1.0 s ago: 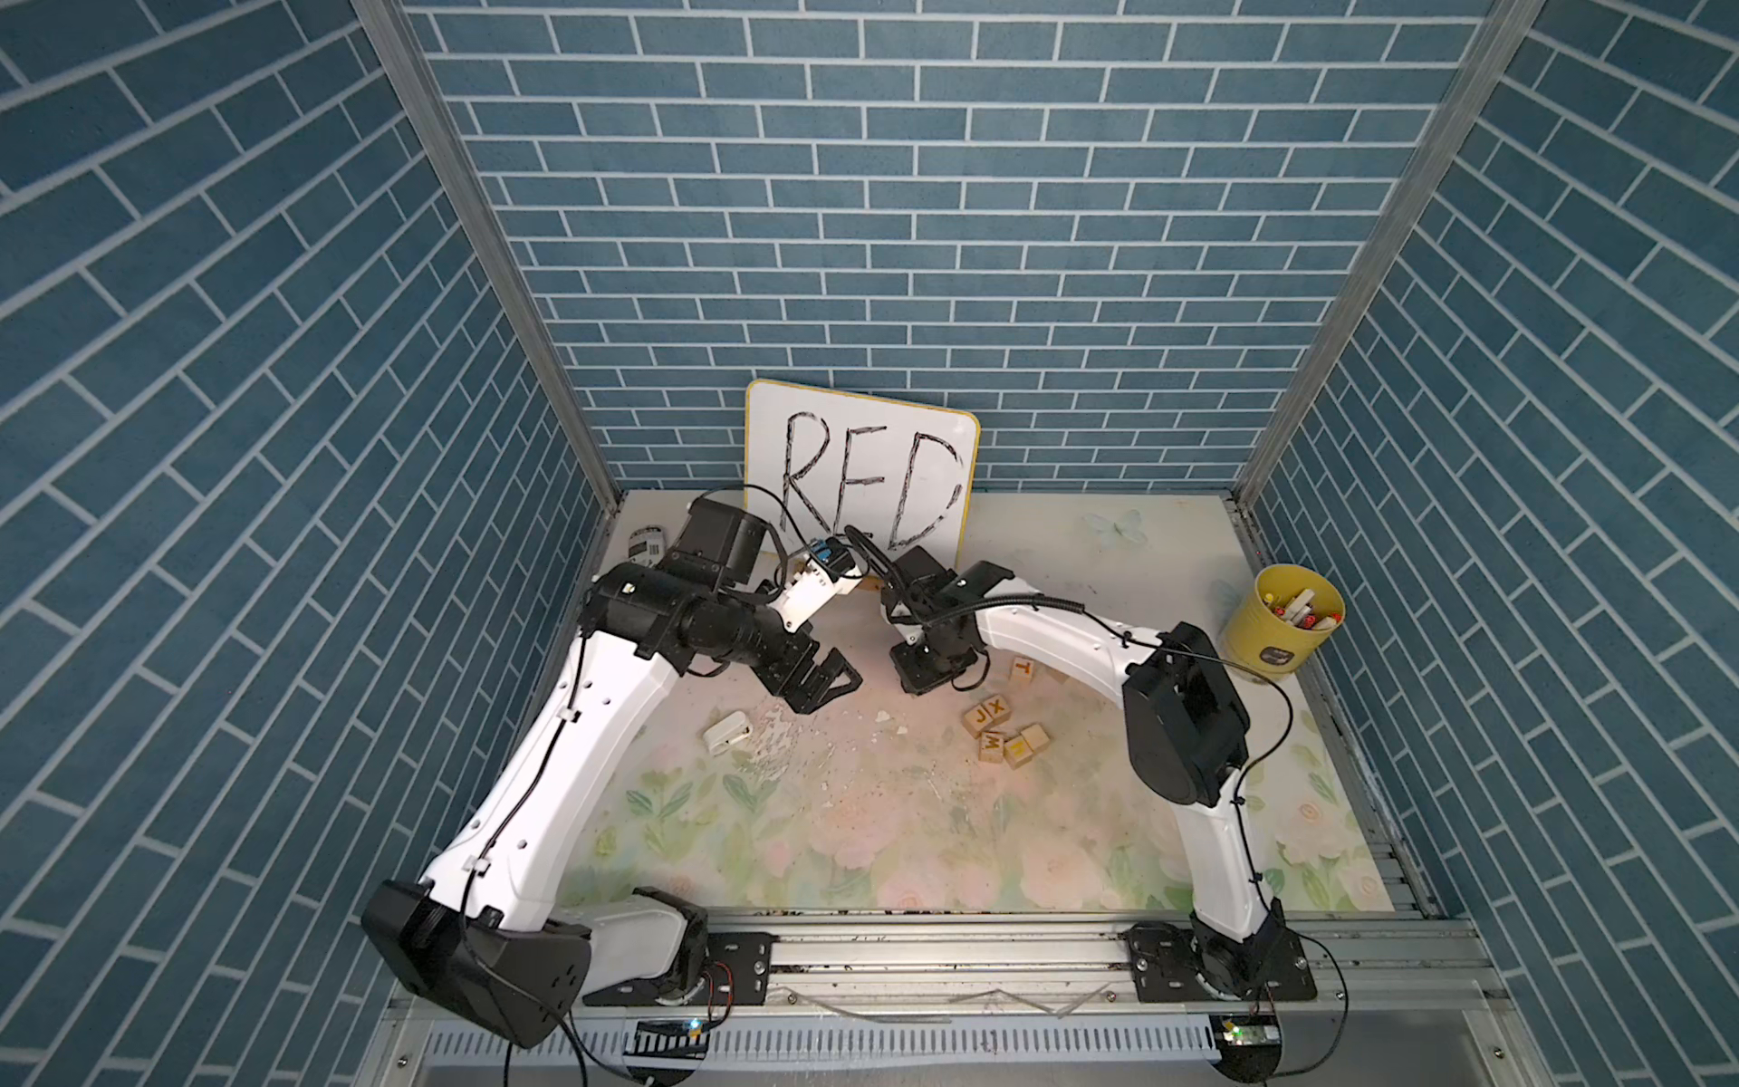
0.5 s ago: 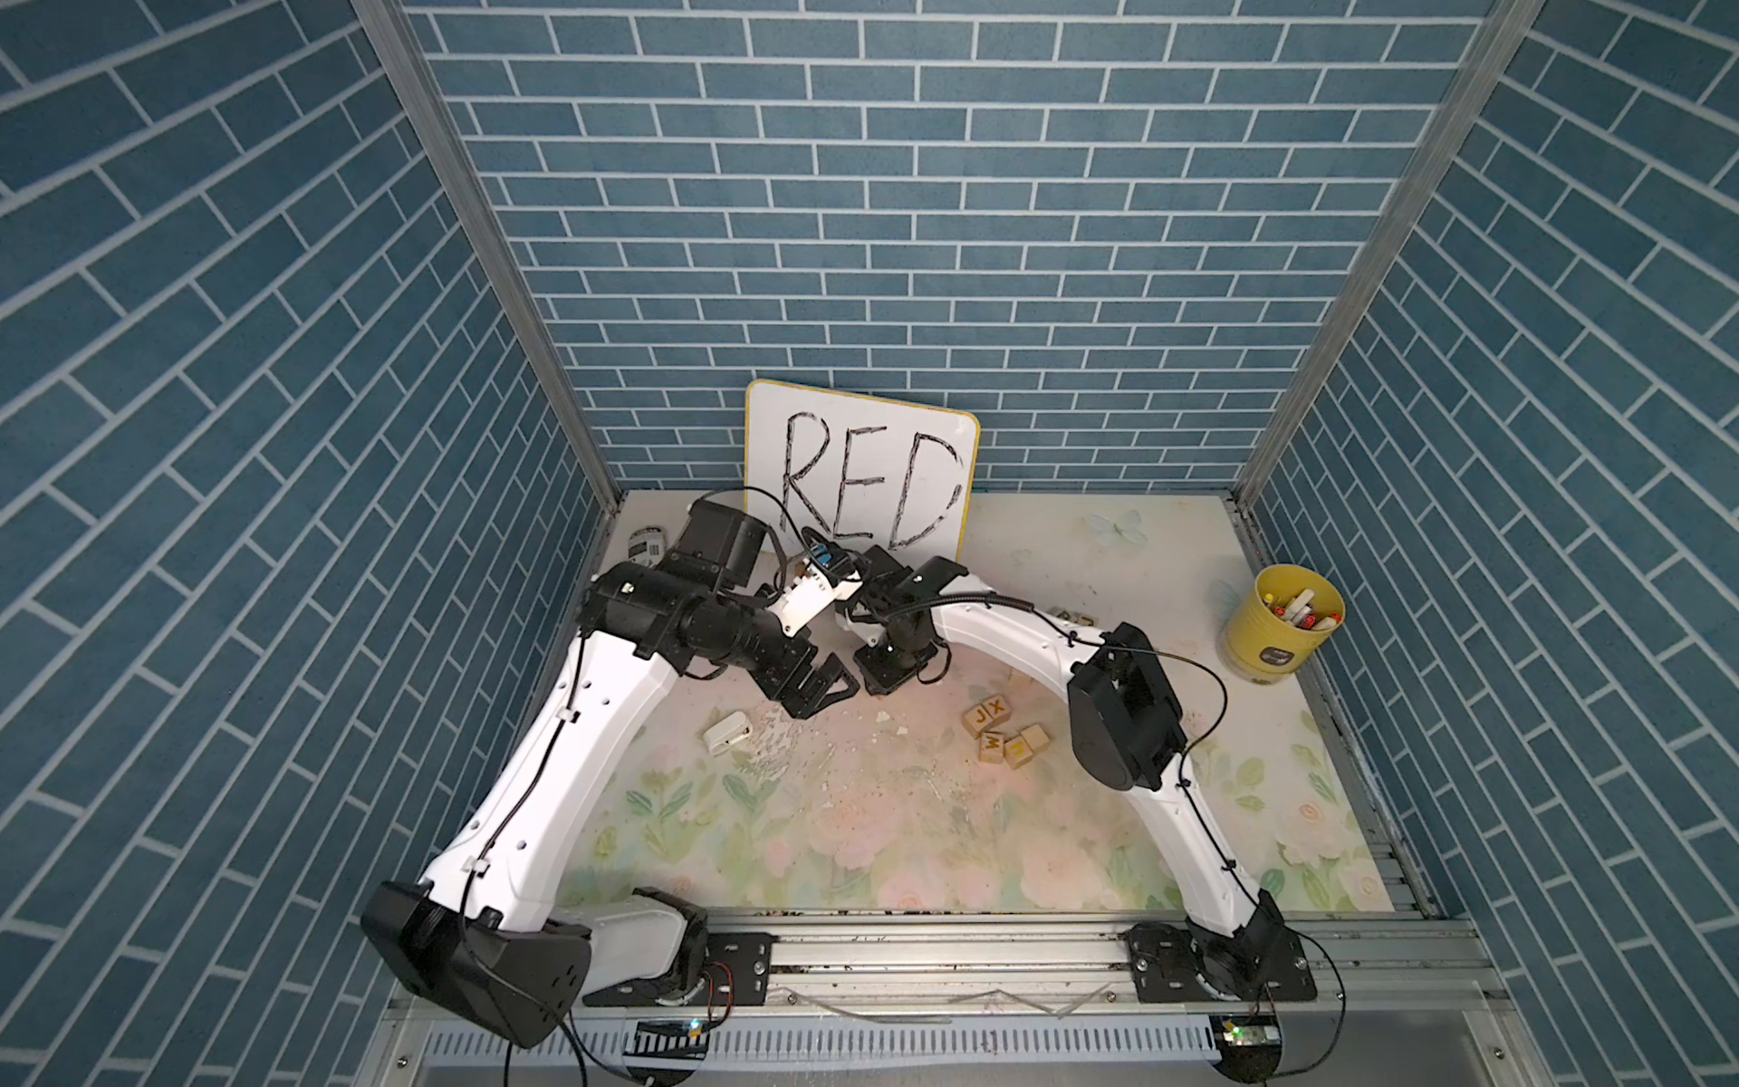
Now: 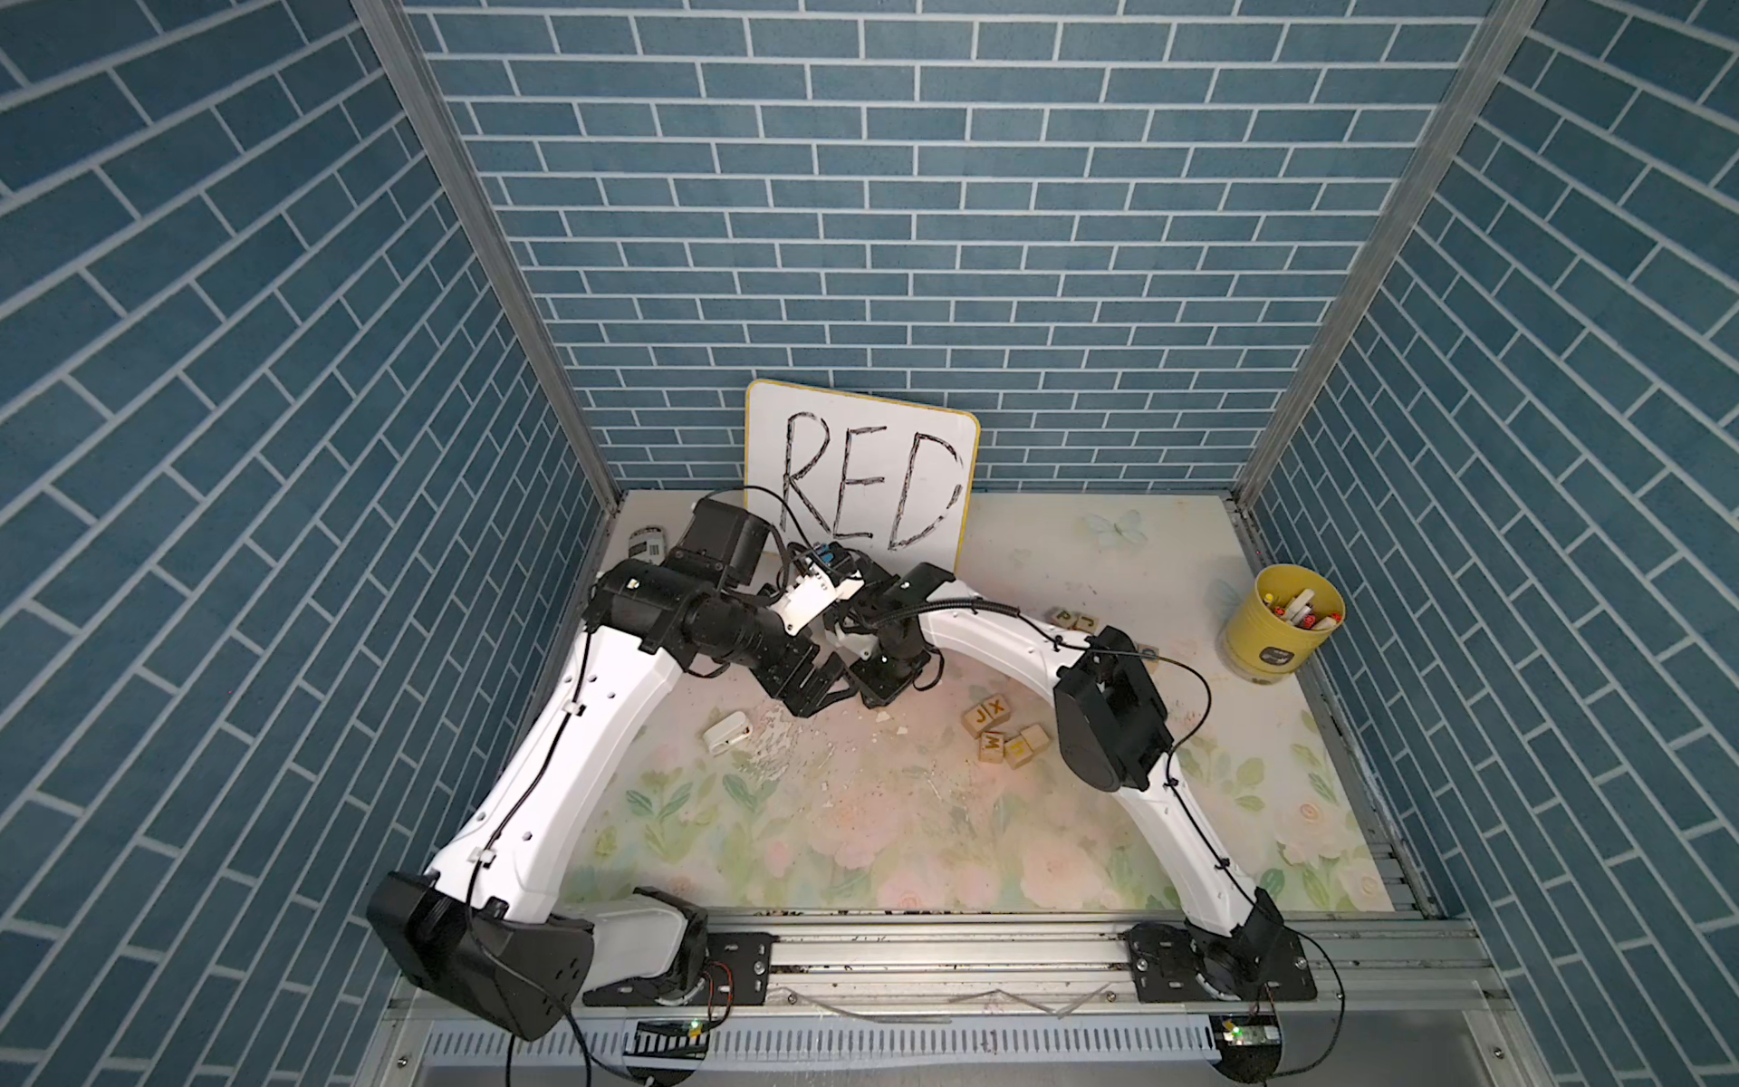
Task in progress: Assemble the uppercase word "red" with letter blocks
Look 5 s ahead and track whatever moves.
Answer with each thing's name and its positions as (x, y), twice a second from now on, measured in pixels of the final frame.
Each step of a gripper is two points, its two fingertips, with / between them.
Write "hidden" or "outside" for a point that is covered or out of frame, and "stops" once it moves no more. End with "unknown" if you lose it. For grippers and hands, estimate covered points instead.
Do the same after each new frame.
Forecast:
robot's left gripper: (810, 638)/(856, 689) (812, 638)/(857, 688) (812, 638)/(857, 688) (812, 638)/(857, 688) (812, 632)/(857, 682) (798, 622)/(847, 678) (794, 632)/(845, 681) (848, 660)/(892, 701) (860, 661)/(899, 693) (866, 673)/(899, 699) (869, 682)/(895, 704)
robot's right gripper: (866, 706)/(879, 694) (867, 713)/(880, 701) (868, 709)/(883, 694) (866, 708)/(886, 689) (867, 706)/(892, 680) (867, 699)/(893, 674) (938, 653)/(968, 642) (1004, 681)/(1035, 676) (1006, 682)/(1038, 677) (1007, 690)/(1038, 685) (1010, 695)/(1040, 690)

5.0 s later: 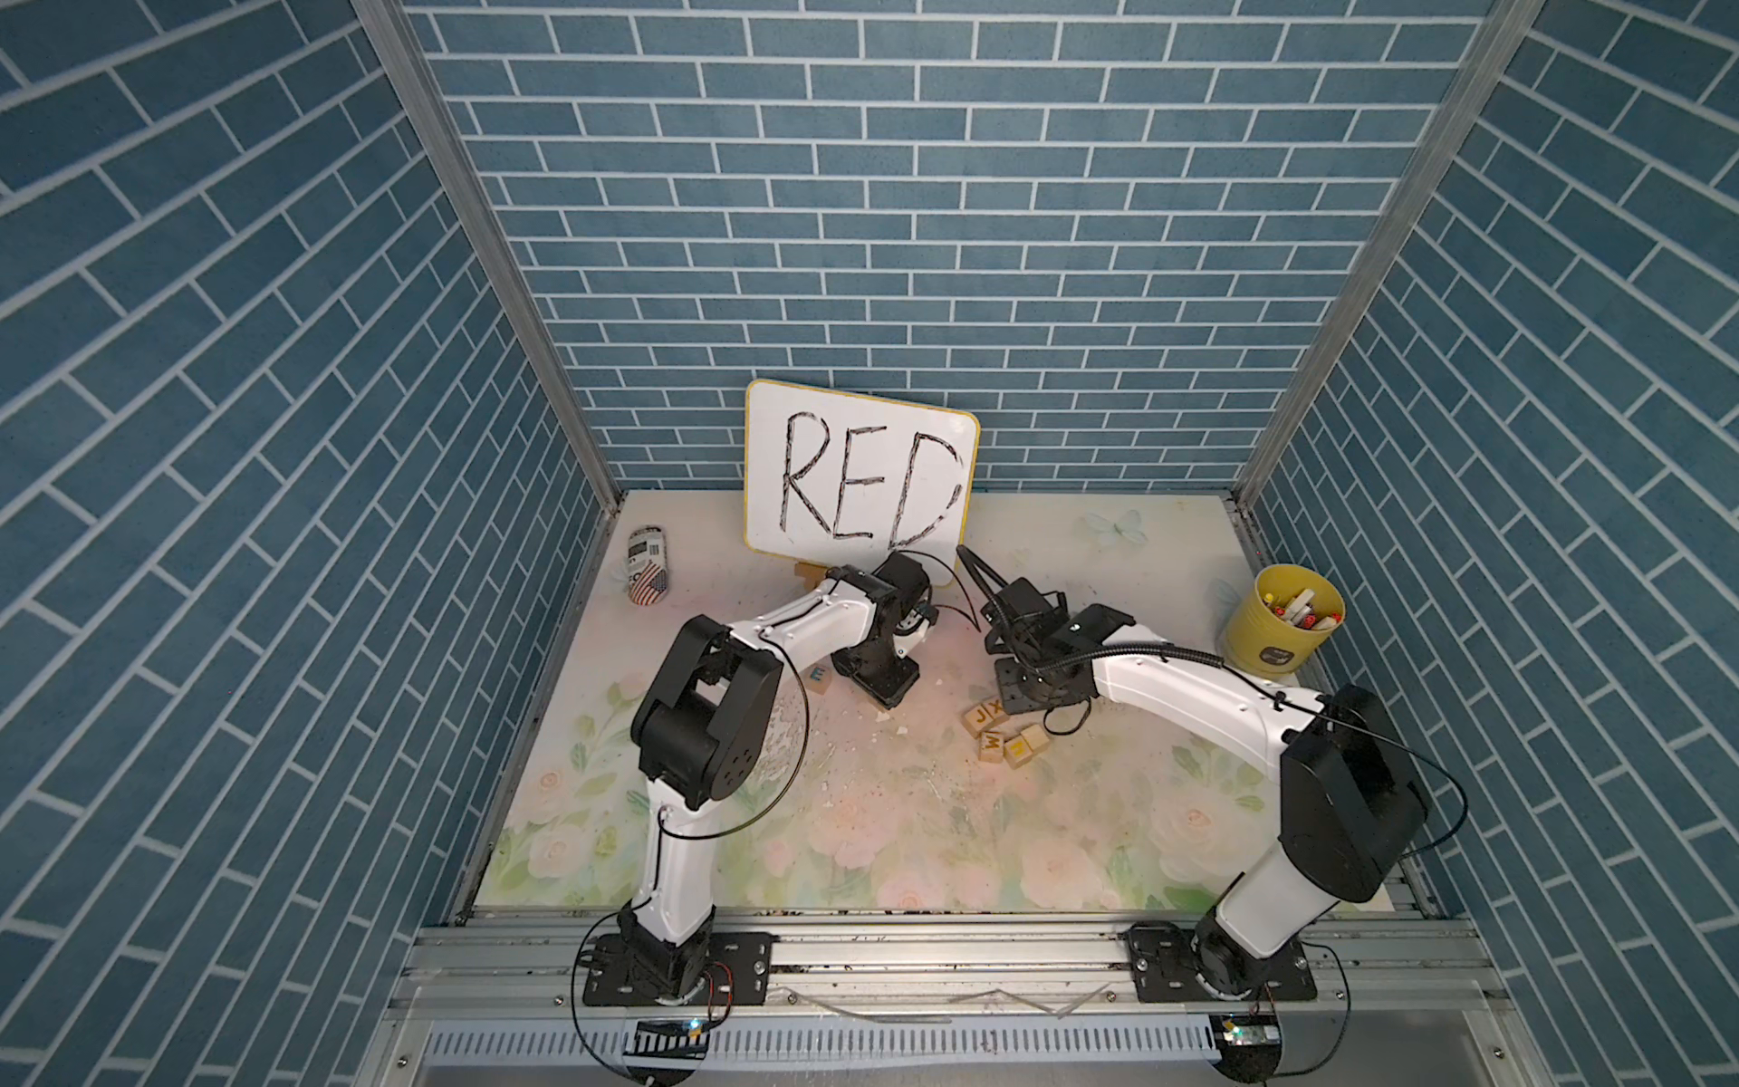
robot's left gripper: (869, 681)/(896, 703) (873, 688)/(891, 702) (866, 700)/(883, 711) (856, 691)/(891, 714) (846, 624)/(894, 663) (739, 616)/(806, 648) (709, 662)/(775, 674) (684, 635)/(748, 640) (681, 634)/(744, 639) (702, 632)/(765, 642) (700, 632)/(763, 642)
robot's right gripper: (1009, 694)/(1040, 690) (1010, 696)/(1040, 691) (1010, 696)/(1039, 691) (1008, 695)/(1040, 690) (1032, 668)/(1073, 666) (1035, 664)/(1103, 663) (1117, 646)/(1191, 660) (1185, 658)/(1262, 684) (1188, 653)/(1265, 675) (1193, 670)/(1265, 693) (1184, 649)/(1255, 669)

